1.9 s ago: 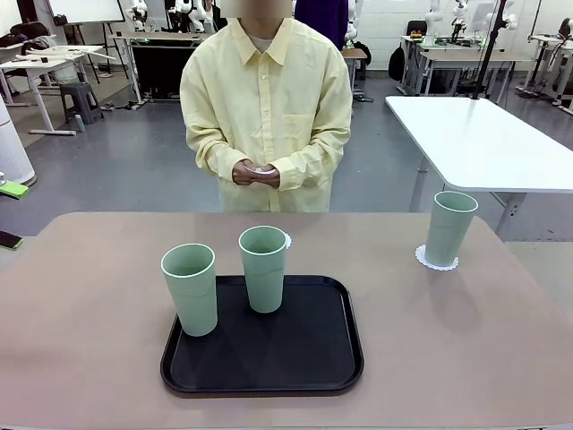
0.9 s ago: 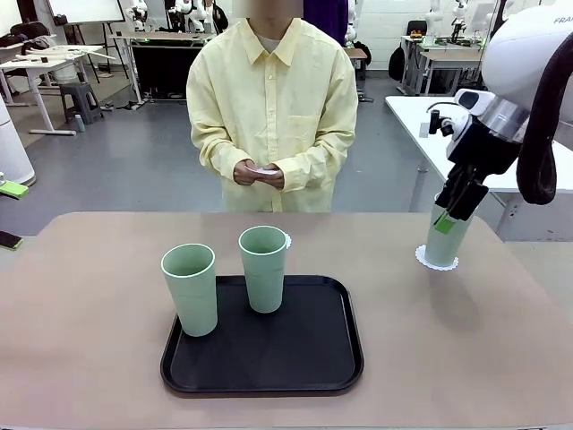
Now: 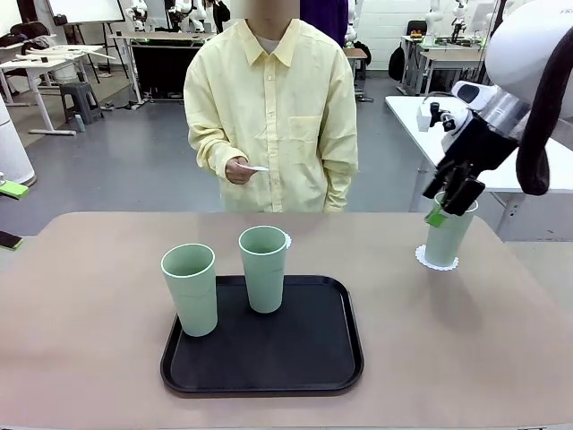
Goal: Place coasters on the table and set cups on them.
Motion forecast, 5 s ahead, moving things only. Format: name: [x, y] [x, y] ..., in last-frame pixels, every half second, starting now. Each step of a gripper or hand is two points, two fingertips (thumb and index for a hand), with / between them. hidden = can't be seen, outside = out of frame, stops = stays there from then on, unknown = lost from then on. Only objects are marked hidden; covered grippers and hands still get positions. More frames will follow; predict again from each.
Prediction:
robot's right gripper: [429, 199]/[432, 224] [338, 208]/[350, 241] [313, 221]/[317, 251] [319, 231]/[321, 260] [318, 229]/[319, 258] [313, 237]/[313, 264] [299, 251]/[298, 276] [294, 250]/[293, 276] [289, 257]/[288, 282] [280, 258]/[282, 285] [274, 260]/[277, 288]

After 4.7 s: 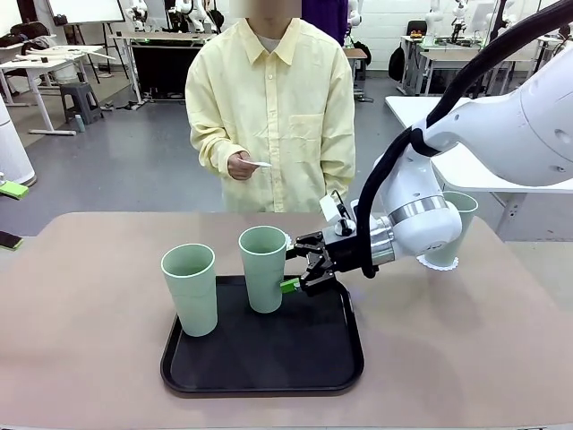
light green plastic cup: [263, 268] [263, 268] [261, 267] [258, 268] [255, 269] [254, 269] [256, 260] [263, 223] [270, 195] [276, 181] [278, 168]
robot's right gripper: [277, 259]/[280, 287] [272, 260]/[275, 288] [267, 260]/[270, 288] [255, 261]/[259, 289] [249, 263]/[253, 291] [240, 275]/[241, 280] [247, 257]/[249, 279] [260, 202]/[258, 224] [261, 198]/[259, 220] [272, 182]/[267, 199] [272, 171]/[269, 181]

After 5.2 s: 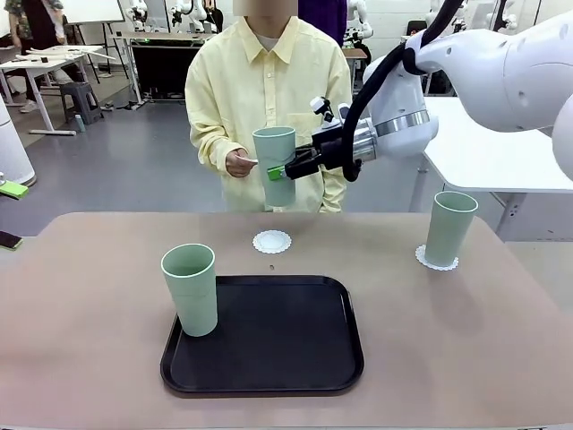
light green plastic cup: [276, 165] [278, 162] [275, 170] [278, 185] [275, 197] [273, 203] [273, 205] [270, 211] stops
robot's right gripper: [271, 166]/[268, 176] [273, 164]/[270, 172] [268, 172]/[270, 183] [265, 184]/[275, 199] [262, 197]/[270, 212] [264, 202]/[270, 215] [264, 203]/[269, 215] [262, 212]/[267, 223] stops

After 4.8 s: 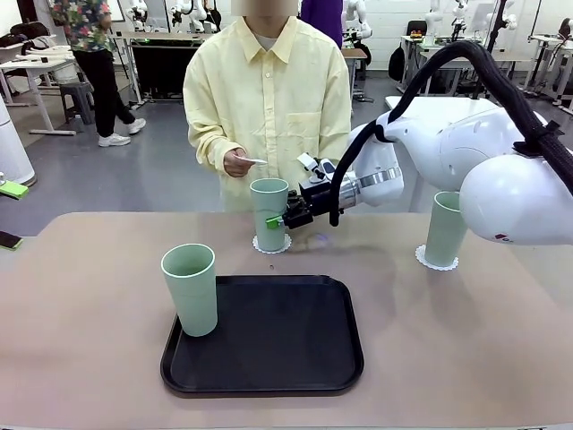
robot's right gripper: [260, 212]/[266, 224] [262, 211]/[268, 225] [263, 213]/[270, 228] [264, 214]/[271, 228] [265, 215]/[272, 228] [267, 214]/[274, 227] [272, 212]/[278, 225] [275, 212]/[281, 224] [278, 213]/[283, 226] [283, 218]/[287, 230] [292, 220]/[296, 232]

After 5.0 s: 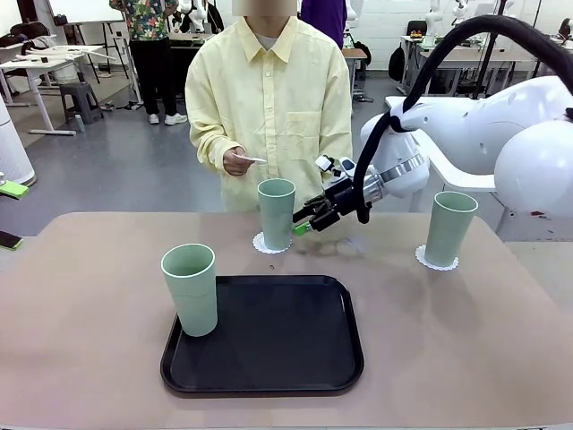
white scalloped paper coaster: [252, 159] [251, 159] [251, 159] [251, 159] [251, 159] [250, 160] [249, 161] [250, 162] [226, 170] [134, 216] [104, 254]
hand on the left: [245, 153]/[253, 161] [245, 153]/[253, 161] [244, 153]/[252, 161] [244, 153]/[252, 161] [245, 154]/[252, 162] [244, 155]/[252, 163] [243, 156]/[251, 164] [244, 157]/[251, 165] [220, 165]/[225, 174] [131, 212]/[122, 211] [101, 251]/[89, 245]
robot's right gripper: [292, 220]/[296, 232] [328, 202]/[324, 212] [381, 196]/[360, 206] [394, 198]/[363, 210] [396, 201]/[366, 212] [396, 201]/[366, 212] [415, 201]/[382, 201] [483, 198]/[484, 170] [513, 226]/[532, 197] [522, 241]/[533, 206] [521, 247]/[527, 210]

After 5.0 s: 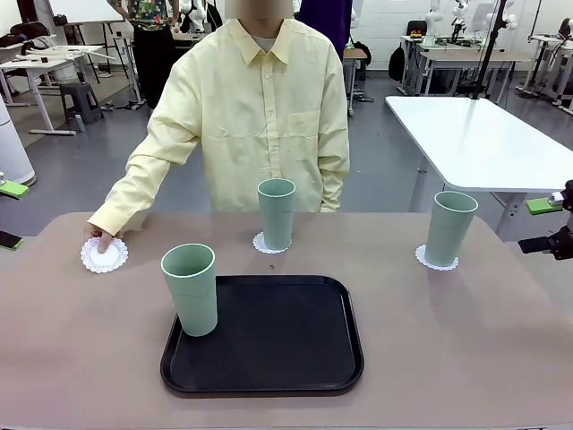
hand on the left: [101, 251]/[89, 245] [97, 245]/[68, 240] outside outside outside outside outside outside outside outside outside
robot's left gripper: [24, 197]/[19, 244] [24, 197]/[19, 244] [24, 197]/[19, 244] [24, 197]/[19, 244] [39, 199]/[30, 234] [97, 219]/[81, 212] [128, 248]/[114, 231] [125, 243]/[111, 226] [129, 264]/[142, 232] [144, 281]/[160, 251] [144, 283]/[161, 252]

